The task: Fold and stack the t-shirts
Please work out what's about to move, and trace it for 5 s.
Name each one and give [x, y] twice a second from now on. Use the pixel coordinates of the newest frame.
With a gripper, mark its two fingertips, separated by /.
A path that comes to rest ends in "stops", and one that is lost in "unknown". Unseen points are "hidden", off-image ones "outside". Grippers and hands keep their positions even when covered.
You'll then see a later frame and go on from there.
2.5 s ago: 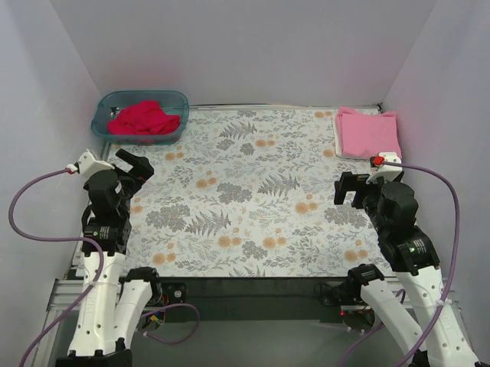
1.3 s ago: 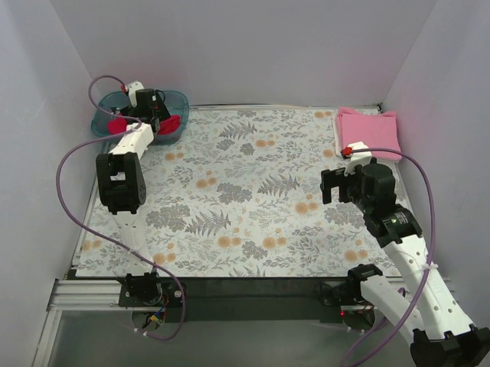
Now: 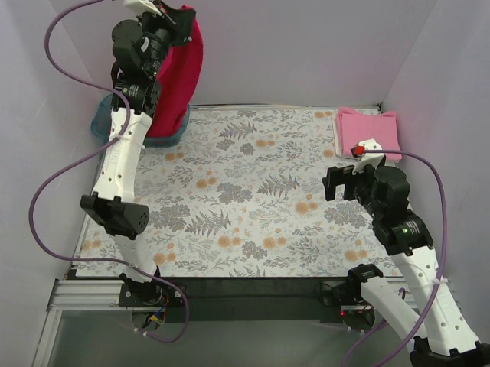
red t-shirt: [176, 80] [241, 152] [256, 181] [251, 181] [249, 180] [276, 96] [267, 137] [259, 178] [255, 194] stops
robot's left gripper: [195, 9]/[195, 9] [241, 60]/[242, 60] [229, 157]/[229, 157] [204, 160]/[204, 160] [198, 160]/[198, 160] [186, 38]/[186, 38] [180, 112]/[180, 112] [167, 203]/[166, 201] [156, 204]/[154, 188] [177, 198]/[180, 188] [181, 216]/[183, 206]
robot's right gripper: [325, 176]/[354, 169] [327, 176]/[356, 169] [308, 193]/[329, 190] [302, 218]/[318, 218] [309, 213]/[309, 213] [362, 61]/[362, 61] [346, 138]/[346, 138] [316, 224]/[329, 226] [318, 211]/[335, 213] [312, 202]/[325, 204] [330, 216]/[342, 222]

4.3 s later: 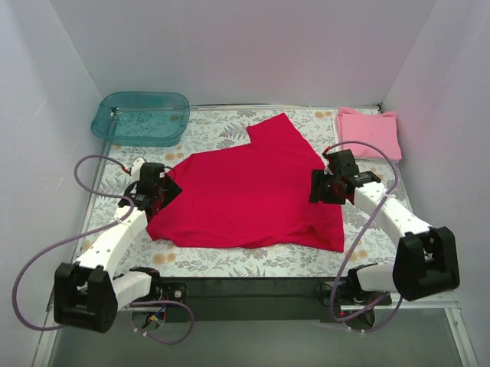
robot's left gripper: [173, 195]/[175, 184] [181, 209]/[183, 199] [180, 219]/[181, 208] [179, 186]/[182, 170] [180, 185]/[180, 172] [180, 189]/[179, 179] [178, 182]/[178, 182] [167, 164]/[167, 164] [154, 161]/[155, 150] [158, 178]/[159, 163] [167, 199]/[169, 184]
robot's right gripper: [311, 199]/[325, 200] [324, 212]/[336, 217] [338, 223]/[351, 231] [327, 206]/[340, 212] [323, 205]/[335, 211] [322, 206]/[334, 212] [322, 207]/[334, 212] [322, 207]/[334, 213] [322, 204]/[336, 210] [320, 204]/[334, 208] [308, 191]/[324, 191]

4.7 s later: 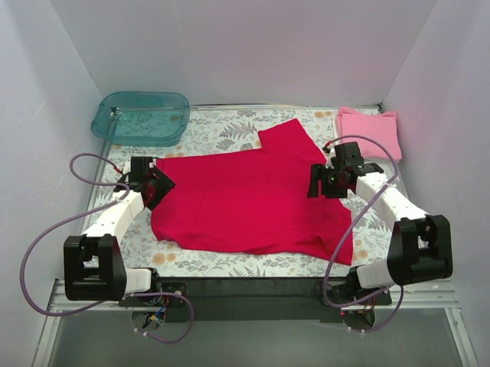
red t-shirt: [256, 198] [256, 190] [256, 182] [256, 177] stops
robot's left gripper: [167, 198]/[168, 183] [171, 204]/[174, 190] [172, 180]/[174, 167] [169, 178]/[172, 164] [167, 220]/[168, 209] [169, 216]/[169, 208] [167, 211]/[168, 207] [161, 199]/[161, 199] [158, 204]/[158, 204] [160, 206]/[160, 206] [161, 209]/[161, 209]
robot's right gripper: [309, 195]/[325, 196] [309, 193]/[324, 193] [307, 177]/[322, 175] [308, 165]/[324, 165] [313, 190]/[329, 189] [313, 196]/[330, 195] [313, 197]/[330, 196] [319, 205]/[337, 204] [335, 222]/[345, 224] [331, 227]/[337, 231] [321, 205]/[333, 208]

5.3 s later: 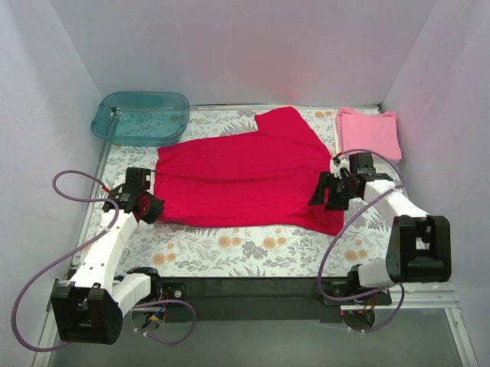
robot's right gripper: [310, 203]/[322, 207] [297, 209]/[308, 211] [302, 238]/[313, 240] [302, 214]/[313, 215] [302, 218]/[304, 218] [305, 236]/[305, 236] [299, 249]/[307, 248] [318, 231]/[326, 232] [323, 234]/[330, 235] [322, 225]/[330, 226] [321, 207]/[329, 209]

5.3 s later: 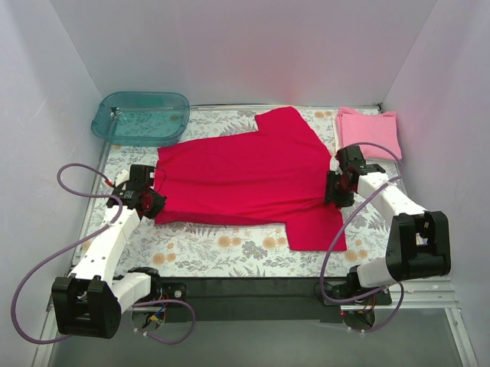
red t-shirt: [257, 180] [258, 182] [259, 186] [258, 187] [258, 188] [258, 188] [258, 185] [257, 178] [257, 174] stops
robot's left gripper: [161, 204]/[161, 204] [161, 204]/[161, 204] [160, 207]/[160, 207] [160, 211]/[160, 211] [160, 218]/[160, 218] [159, 220]/[159, 220] [157, 223]/[157, 223] [157, 212]/[157, 212] [156, 206]/[156, 206] [156, 199]/[156, 199] [156, 196]/[156, 196]
robot's right gripper: [325, 203]/[335, 205] [324, 228]/[333, 229] [324, 247]/[339, 251] [341, 212]/[351, 217] [341, 215]/[349, 220] [345, 220]/[345, 220] [349, 217]/[349, 217] [350, 200]/[350, 200] [345, 182]/[345, 182] [340, 177]/[340, 177] [337, 177]/[337, 177]

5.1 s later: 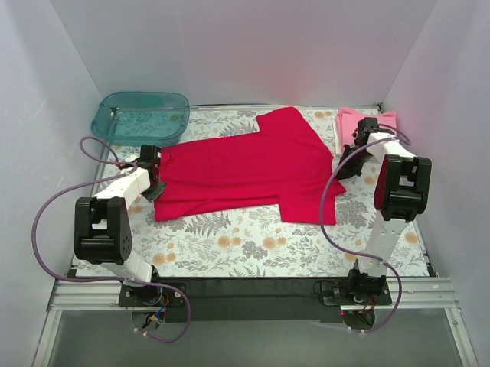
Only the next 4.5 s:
robot's left gripper: [157, 195]/[157, 195] [157, 191]/[157, 191] [155, 188]/[155, 186] [149, 203]/[150, 187] [157, 223]/[157, 207] [159, 221]/[159, 210] [158, 219]/[158, 209] [157, 213]/[157, 210] [156, 216]/[156, 215] [154, 223]/[155, 208]
robot's right gripper: [337, 178]/[337, 178] [336, 173]/[336, 173] [333, 170]/[340, 173] [341, 179]/[352, 185] [334, 182]/[344, 189] [333, 186]/[341, 193] [338, 185]/[345, 193] [342, 194]/[342, 194] [349, 201]/[349, 201] [347, 201]/[355, 208]

